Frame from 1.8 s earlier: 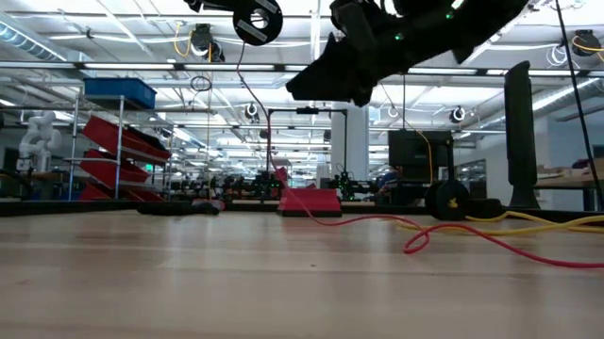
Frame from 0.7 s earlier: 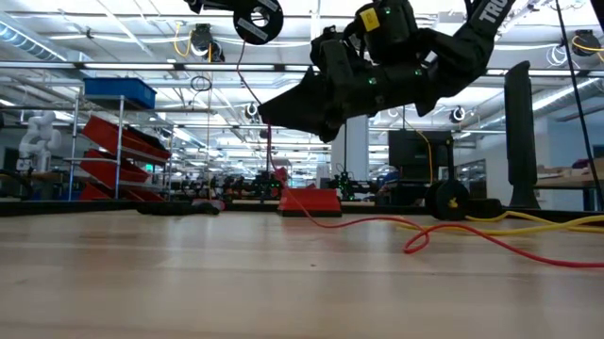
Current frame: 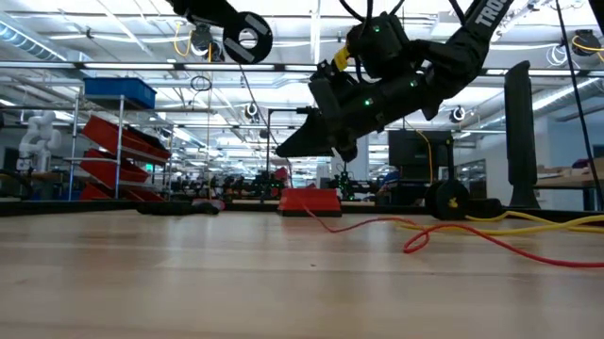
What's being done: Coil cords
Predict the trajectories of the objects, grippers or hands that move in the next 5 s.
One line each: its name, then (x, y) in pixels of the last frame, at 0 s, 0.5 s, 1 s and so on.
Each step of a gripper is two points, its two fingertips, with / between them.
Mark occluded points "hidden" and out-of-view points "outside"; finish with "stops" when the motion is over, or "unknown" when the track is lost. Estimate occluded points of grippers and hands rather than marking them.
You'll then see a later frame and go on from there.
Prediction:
black spool: (247, 39) (217, 76) (230, 115) (286, 112) (308, 72) (312, 39) (303, 25) (287, 14) (267, 11) (249, 29) (247, 28)
red cord: (377, 219) (385, 207) (397, 198) (399, 202) (404, 206) (405, 207) (400, 206) (396, 205) (394, 206) (387, 211) (352, 228)
robot's left gripper: (250, 27)/(250, 27) (226, 63)/(226, 63) (235, 103)/(235, 103) (289, 100)/(289, 100) (306, 59)/(306, 59) (308, 26)/(308, 26) (301, 14)/(301, 14) (283, 7)/(283, 7) (270, 0)/(270, 0) (256, 21)/(256, 21) (256, 20)/(256, 20)
robot's right gripper: (281, 153)/(281, 153) (285, 116)/(285, 116) (284, 77)/(284, 77) (285, 70)/(285, 70) (290, 83)/(290, 83) (295, 74)/(295, 74) (297, 80)/(299, 80) (296, 81)/(299, 81) (296, 73)/(299, 73) (300, 72)/(302, 72) (299, 81)/(301, 82)

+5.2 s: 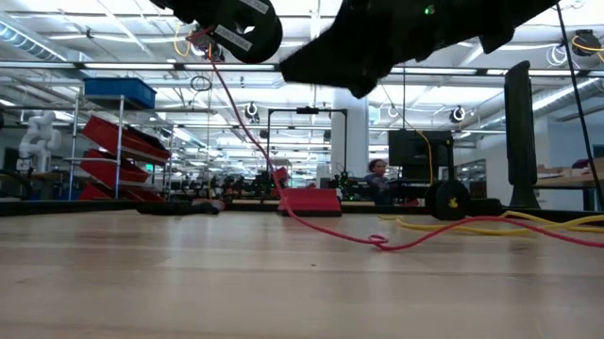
black spool: (246, 28) (246, 28) (246, 28) (246, 29) (245, 30) (230, 46) (224, 79) (273, 114) (300, 104) (315, 74) (324, 43)
red cord: (338, 234) (338, 234) (338, 234) (338, 236) (338, 239) (339, 232) (349, 227) (353, 228) (367, 219) (382, 213) (390, 213)
robot's left gripper: (256, 20)/(256, 20) (256, 20)/(256, 20) (256, 19)/(256, 19) (256, 19)/(256, 19) (256, 19)/(256, 19) (243, 34)/(243, 34) (232, 65)/(232, 65) (270, 114)/(270, 114) (304, 89)/(304, 89) (311, 58)/(311, 58) (321, 36)/(321, 36)
robot's right gripper: (288, 73)/(290, 80) (261, 100)/(261, 109) (245, 97)/(245, 108) (232, 101)/(233, 110) (235, 115)/(235, 116) (263, 150)/(263, 150) (284, 105)/(284, 105) (281, 89)/(281, 89) (294, 88)/(294, 88) (308, 76)/(308, 76) (321, 80)/(321, 80)

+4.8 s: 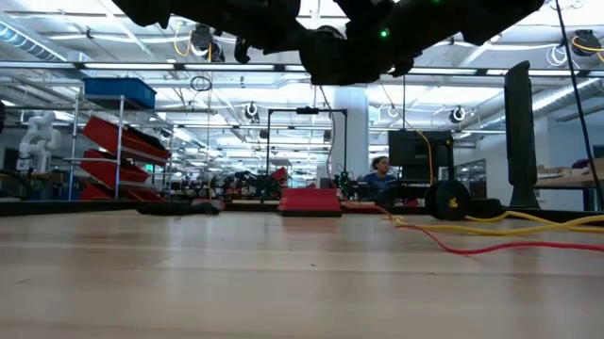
black spool: (323, 49) (327, 33) (314, 17) (293, 4) (279, 17) (265, 30) (280, 37) (301, 41) (323, 46) (330, 60) (335, 60)
red cord: (389, 214) (391, 213) (392, 201) (382, 190) (358, 177) (334, 163) (348, 149) (371, 134) (395, 120) (363, 105) (339, 97)
robot's left gripper: (315, 41)/(315, 41) (319, 27)/(319, 27) (307, 12)/(307, 12) outside outside (274, 6)/(274, 6) (261, 46)/(261, 46) (303, 60)/(303, 60) (322, 41)/(322, 41) (322, 30)/(322, 30) (331, 46)/(331, 46)
robot's right gripper: (316, 82)/(316, 82) (321, 78)/(321, 78) (319, 83)/(323, 81) (310, 83)/(315, 81) (308, 101)/(309, 100) (311, 107)/(312, 107) (318, 83)/(318, 83) (324, 40)/(324, 40) (331, 42)/(331, 42) (330, 24)/(330, 24) (329, 25)/(329, 25)

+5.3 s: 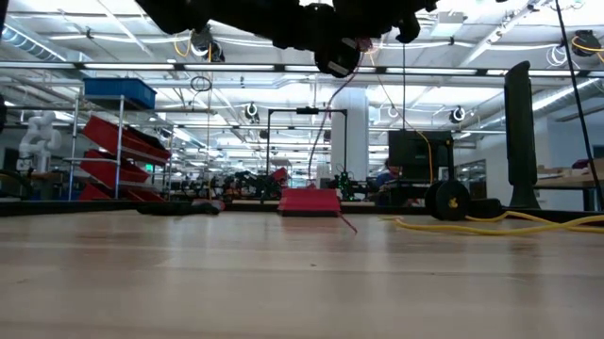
black spool: (338, 55) (339, 55) (341, 58) (347, 59) (353, 47) (355, 31) hidden hidden hidden hidden (308, 19)
red cord: (334, 95) (334, 91) (334, 91) (329, 93) (327, 92) (331, 88) (344, 92) (357, 96) (369, 100) (374, 99) (375, 100)
robot's left gripper: (331, 38)/(331, 38) (331, 36)/(331, 36) (334, 42)/(334, 42) (339, 42)/(339, 42) (346, 30)/(346, 30) (345, 20)/(345, 20) outside outside outside outside outside
robot's right gripper: (325, 33)/(325, 33) (322, 41)/(322, 41) (320, 46)/(320, 46) (314, 52)/(314, 52) (321, 56)/(321, 56) (334, 72)/(334, 72) (330, 60)/(330, 60) (331, 51)/(331, 51) (329, 49)/(330, 49) (336, 69)/(336, 69) (340, 81)/(340, 81)

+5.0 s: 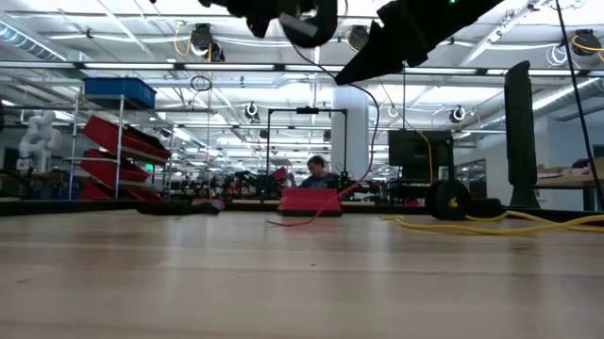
black spool: (308, 19) (290, 51) (281, 74) (275, 93) (303, 103) (332, 85) (338, 61) (346, 40) (344, 26) (335, 14) (328, 5)
red cord: (375, 100) (379, 101) (387, 107) (389, 90) (367, 71) (347, 110) (355, 103) (353, 77) (323, 72) (279, 90) (249, 97)
robot's left gripper: (310, 0)/outside (293, 52)/(292, 52) (286, 63)/(286, 62) (277, 76)/(277, 76) (307, 88)/(307, 88) (330, 70)/(331, 70) (335, 52)/(336, 52) (343, 31)/(343, 30) (333, 3)/(333, 2) (326, 7)/(326, 7) outside
robot's right gripper: (341, 81)/(341, 81) (342, 79)/(342, 79) (363, 98)/(363, 98) (380, 86)/(380, 86) (348, 39)/(348, 39) (321, 56)/(321, 56) (317, 77)/(317, 77) (340, 77)/(340, 77) (347, 90)/(347, 90) (343, 115)/(343, 115) (341, 159)/(341, 159)

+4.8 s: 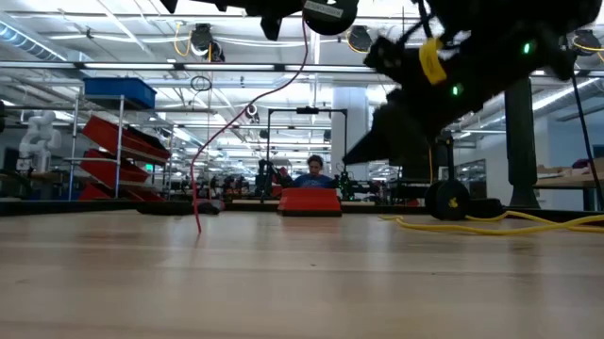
black spool: (329, 8) (326, 2) (323, 0) (322, 0) (322, 0) (322, 0) (322, 0) (321, 0) (311, 5) (287, 16) (269, 82)
red cord: (253, 101) (243, 90) (237, 84) (238, 80) (238, 78) (237, 78) (236, 78) (236, 81) (249, 95) (283, 122) (308, 98)
robot's left gripper: outside outside outside outside outside outside outside outside outside (293, 5)/(292, 4) (277, 70)/(277, 69)
robot's right gripper: (348, 156)/(348, 156) (325, 110)/(325, 112) (236, 146)/(240, 149) (206, 126)/(210, 131) (206, 121)/(209, 125) (203, 124)/(204, 128) (203, 112)/(205, 117) (205, 111)/(205, 112) (209, 141)/(209, 141) (261, 183)/(261, 183) (305, 131)/(305, 131)

